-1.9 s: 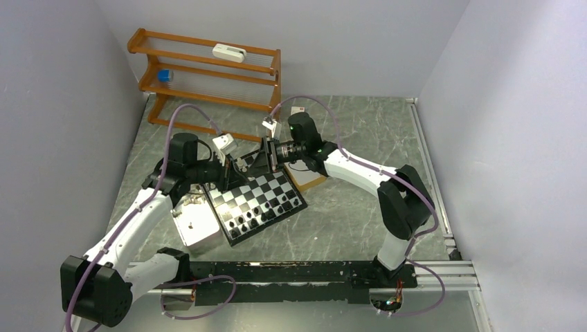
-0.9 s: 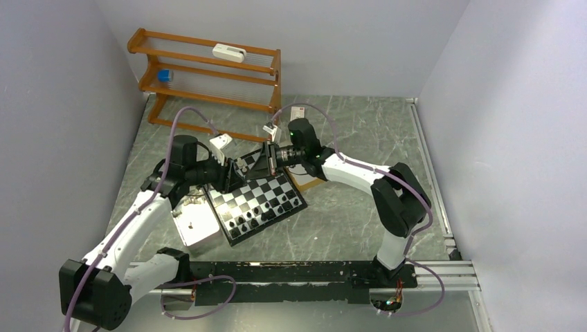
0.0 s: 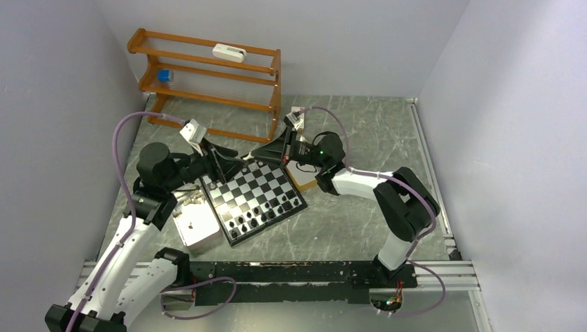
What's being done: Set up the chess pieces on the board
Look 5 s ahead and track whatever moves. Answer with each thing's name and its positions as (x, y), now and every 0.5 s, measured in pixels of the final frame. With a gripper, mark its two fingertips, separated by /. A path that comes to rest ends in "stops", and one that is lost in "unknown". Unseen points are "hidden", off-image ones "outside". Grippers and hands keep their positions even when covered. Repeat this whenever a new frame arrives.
white chess piece: (248, 157) (249, 151) (248, 152) (244, 147) (237, 144) hidden hidden hidden hidden (208, 177) (208, 177)
robot's left gripper: (238, 152)/(247, 162) (243, 151)/(249, 158) (245, 152)/(248, 157) (246, 154)/(246, 155) (235, 143)/(237, 144) (216, 160)/(218, 161) (209, 172)/(211, 173) stops
robot's right gripper: (252, 153)/(251, 154) (253, 146)/(253, 148) (251, 148)/(251, 149) (250, 149)/(250, 150) (254, 151)/(252, 161) (265, 156)/(271, 156) (272, 163)/(284, 158) (279, 158)/(293, 150) (282, 156)/(297, 148) stops

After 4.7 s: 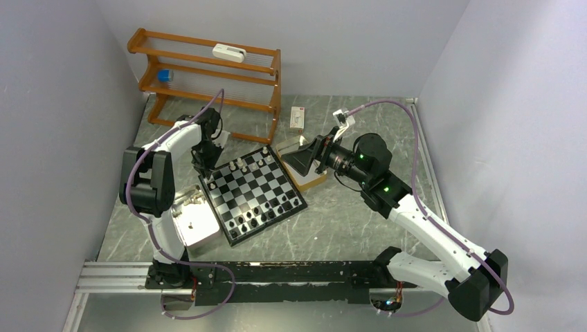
robot's left gripper: (207, 177)/(209, 178) (207, 176)/(210, 177) (206, 175)/(211, 177) (204, 162)/(210, 164) (177, 166)/(184, 165) (182, 205)/(188, 201) (187, 226)/(195, 220) (185, 223)/(192, 218) (187, 226)/(194, 221) (191, 225)/(193, 222) (182, 193)/(185, 191)

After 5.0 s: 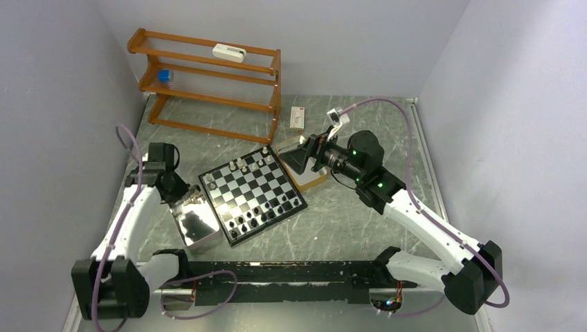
robot's left gripper: (183, 197)/(185, 194) (222, 155)/(225, 156) (242, 163)/(244, 165) (248, 168)/(250, 171) (249, 170)/(250, 173) (247, 173)/(249, 176) (246, 174)/(248, 176) (243, 174)/(245, 176) (244, 169)/(245, 169) (226, 159)/(233, 159) (206, 176)/(211, 175)
robot's right gripper: (280, 154)/(297, 146) (266, 156)/(275, 151) (246, 159)/(252, 157) (243, 166)/(250, 164) (244, 169)/(251, 167) (244, 173)/(248, 172) (244, 174)/(248, 173) (245, 177)/(246, 177) (250, 179)/(251, 179) (255, 172)/(259, 171) (247, 182)/(252, 180)

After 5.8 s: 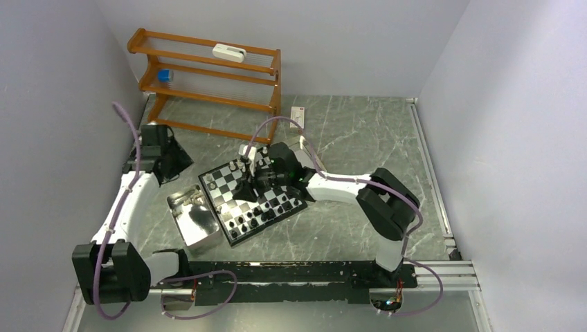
robot's left gripper: (178, 171)/(190, 162) (151, 187)/(165, 170) (151, 189)/(165, 171) (151, 189)/(164, 172) (150, 189)/(163, 171) (150, 189)/(163, 172) (149, 190)/(162, 173) (149, 192)/(163, 175) stops
robot's right gripper: (232, 197)/(234, 189) (228, 206)/(226, 198) (222, 207)/(220, 199) (221, 210)/(218, 203) (218, 210)/(216, 204) (218, 209)/(217, 207) (217, 208)/(216, 206) (217, 210)/(215, 205) (216, 211)/(214, 207) (216, 209)/(215, 208) (217, 205)/(217, 204)

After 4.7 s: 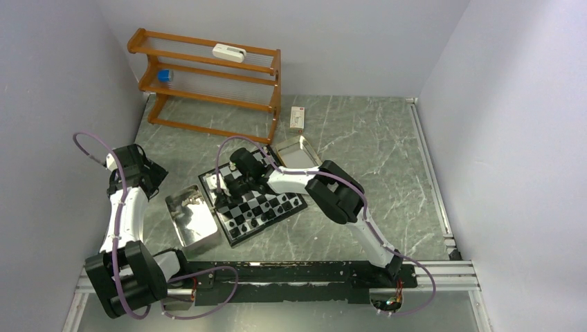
robot's right gripper: (215, 208)/(215, 207) (218, 196)/(218, 195) (233, 173)/(233, 171) (235, 169)/(233, 167) (236, 176)/(234, 175) (239, 178)/(237, 177) (238, 178)/(233, 174) (237, 172)/(234, 164) (232, 179)/(230, 165) stops

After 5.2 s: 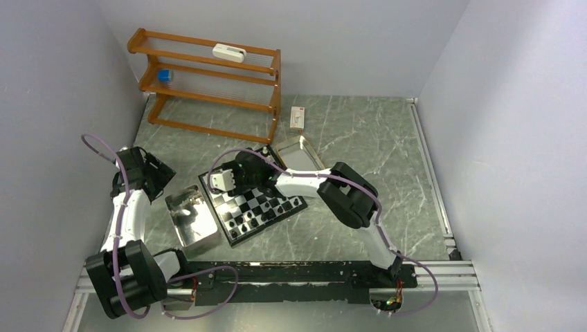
robot's left gripper: (159, 189)/(172, 173) (158, 189)/(171, 174) (158, 189)/(171, 174) (158, 190)/(171, 174) (158, 190)/(171, 175) (154, 190)/(167, 173) (171, 191)/(179, 183) (180, 209)/(185, 202) stops
robot's right gripper: (235, 179)/(232, 164) (233, 176)/(230, 161) (237, 180)/(232, 164) (239, 177)/(234, 162) (238, 176)/(233, 160) (239, 176)/(235, 160) (238, 155)/(248, 131) (242, 165)/(258, 139) (247, 169)/(264, 143) stops

